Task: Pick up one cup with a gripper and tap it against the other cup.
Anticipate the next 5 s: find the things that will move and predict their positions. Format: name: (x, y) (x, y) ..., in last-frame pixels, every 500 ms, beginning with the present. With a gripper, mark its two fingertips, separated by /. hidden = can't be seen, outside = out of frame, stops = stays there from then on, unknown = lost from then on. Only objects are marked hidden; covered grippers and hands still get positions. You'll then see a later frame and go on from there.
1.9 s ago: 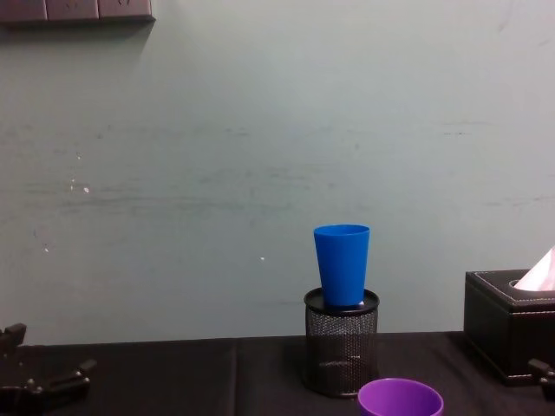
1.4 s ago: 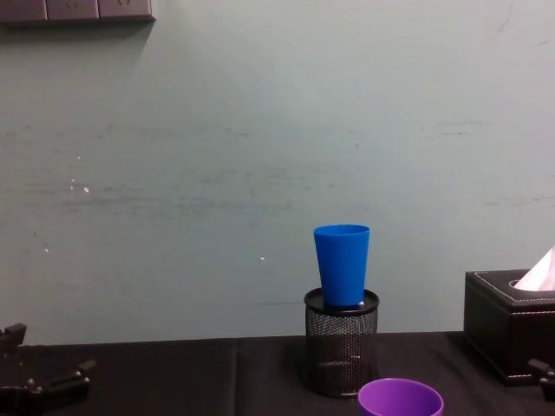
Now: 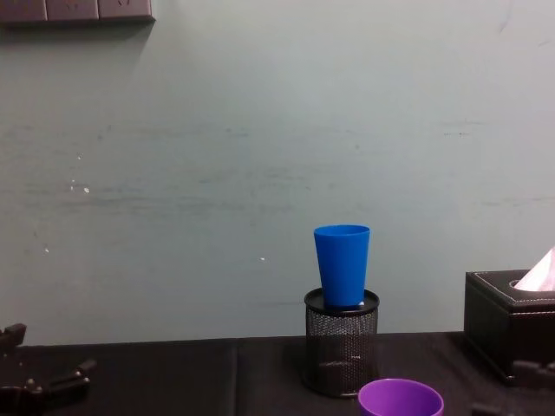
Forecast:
purple plastic cup: (401, 402) (401, 402) (401, 402) (401, 402) (400, 402) (400, 402) (397, 396) (393, 383) (390, 350) (387, 318) (387, 318)
robot's right gripper: (479, 411)/(519, 368) outside/(464, 399) outside/(421, 397) outside/(395, 386) outside/(393, 389) outside/(392, 390) outside/(392, 390) (359, 389)/(385, 359) (357, 311)/(383, 289) (353, 295)/(378, 273) (353, 296)/(379, 273)

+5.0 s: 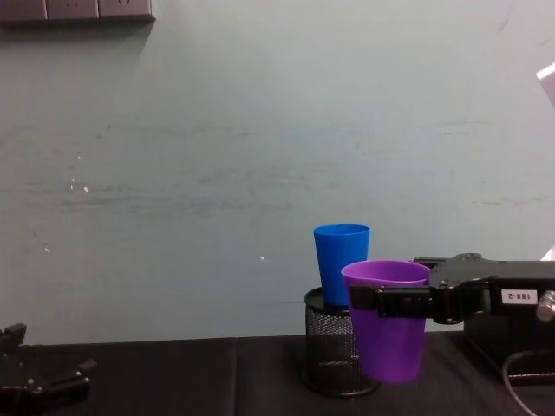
purple plastic cup: (387, 318) (387, 318) (387, 319) (387, 319) (384, 316) (378, 306) (366, 281) (356, 271) (351, 262) (347, 257) (346, 257)
robot's right gripper: (353, 296)/(379, 273) (353, 296)/(379, 274) (353, 296)/(379, 274) (353, 297)/(379, 274) (353, 297)/(379, 274) (346, 286)/(372, 266) (336, 258)/(364, 243) (327, 252)/(354, 239) (325, 242)/(351, 230) (319, 236)/(345, 225) (319, 236)/(344, 224)

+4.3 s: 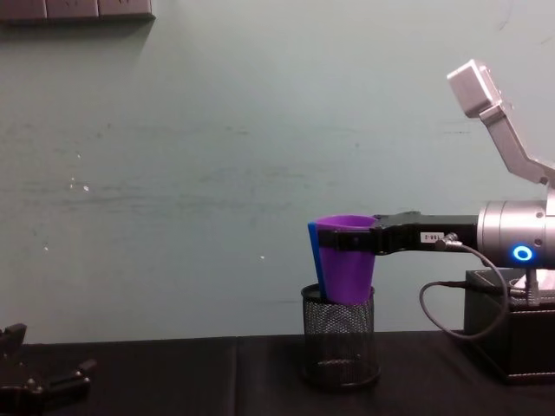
purple plastic cup: (347, 257) (346, 257) (346, 257) (345, 257) (345, 257) (347, 261) (350, 273) (354, 285) (359, 319) (364, 346) (369, 368)
robot's right gripper: (321, 237)/(347, 226) (319, 236)/(345, 224) (319, 236)/(345, 224) (319, 236)/(345, 224) (319, 236)/(345, 224) (319, 239)/(345, 226) (322, 250)/(347, 236) (323, 261)/(349, 244) (329, 295)/(354, 275) (331, 338)/(356, 312) (337, 387)/(363, 357)

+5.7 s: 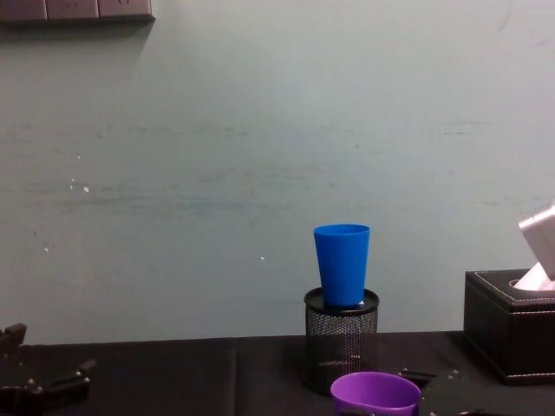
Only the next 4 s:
robot's right gripper: outside/(367, 383) outside/(367, 390) outside/(373, 384) outside/(373, 383) outside/(373, 383) (342, 407)/(376, 362) (379, 321)/(429, 291) (431, 341)/(492, 315) (434, 351)/(495, 324)

